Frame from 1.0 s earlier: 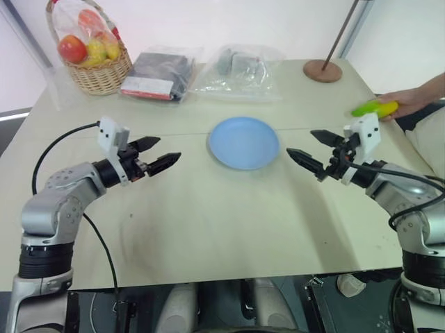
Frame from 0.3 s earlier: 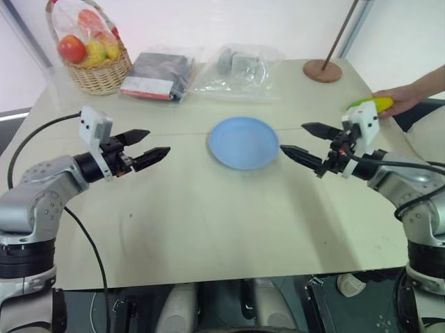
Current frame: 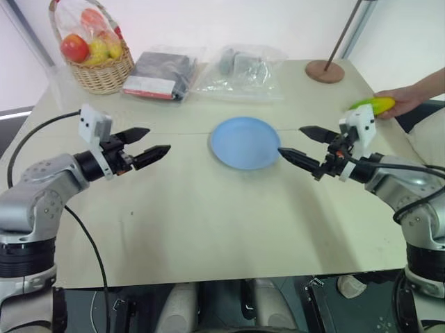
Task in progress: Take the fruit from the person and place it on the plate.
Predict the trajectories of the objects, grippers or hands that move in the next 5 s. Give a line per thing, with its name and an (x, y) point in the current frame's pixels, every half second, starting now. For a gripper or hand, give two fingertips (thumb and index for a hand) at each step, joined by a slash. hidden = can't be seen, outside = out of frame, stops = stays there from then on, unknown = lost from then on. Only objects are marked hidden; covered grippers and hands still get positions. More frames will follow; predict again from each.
yellow-green mango: (372, 106) (369, 105) (264, 67) (241, 97) (240, 102) (244, 103) (246, 103) (248, 103) (247, 101) (244, 98) (246, 103)
left gripper: (150, 130)/(171, 146) (156, 126)/(176, 143) (156, 126)/(176, 142) (176, 99)/(192, 109) (189, 69)/(197, 58) (218, 114)/(228, 103) (233, 116)/(244, 106) (238, 117)/(249, 109) (218, 108)/(230, 109) (183, 94)/(201, 110) (173, 82)/(195, 101)
right gripper: (299, 128)/(277, 148) (303, 135)/(281, 153) (303, 137)/(281, 155) (288, 127)/(266, 145) (280, 124)/(258, 143) (283, 122)/(260, 142) (286, 120)/(262, 139) (288, 119)/(263, 137) (277, 114)/(254, 127) (259, 108)/(238, 113) (249, 112)/(238, 104)
person's hand: (374, 94)/(373, 100) (371, 94)/(371, 99) (268, 52)/(260, 59) (249, 85)/(231, 80) (249, 88)/(227, 86) (253, 90)/(231, 87) (257, 90)/(234, 87) (258, 90)/(235, 87) (257, 88)/(234, 84) (254, 85)/(230, 80) (255, 89)/(232, 86)

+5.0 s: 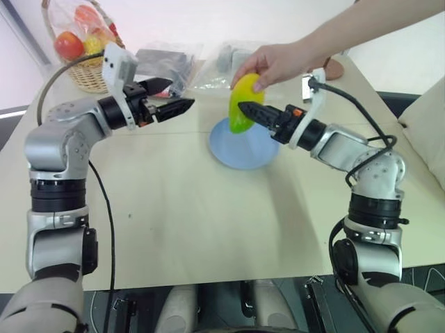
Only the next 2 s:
yellow-green mango: (246, 103) (246, 100) (245, 107) (243, 124) (243, 133)
left gripper: (173, 82)/(195, 101) (159, 74)/(183, 95) (161, 87)/(184, 111) (163, 104)/(183, 130) (165, 119)/(183, 146)
right gripper: (249, 112)/(238, 104) (241, 112)/(228, 104) (244, 120)/(232, 121) (247, 129)/(233, 140) (250, 133)/(236, 149)
person's hand: (255, 89)/(232, 86) (255, 86)/(231, 84) (291, 90)/(275, 86) (340, 104)/(333, 98) (368, 111)/(365, 104)

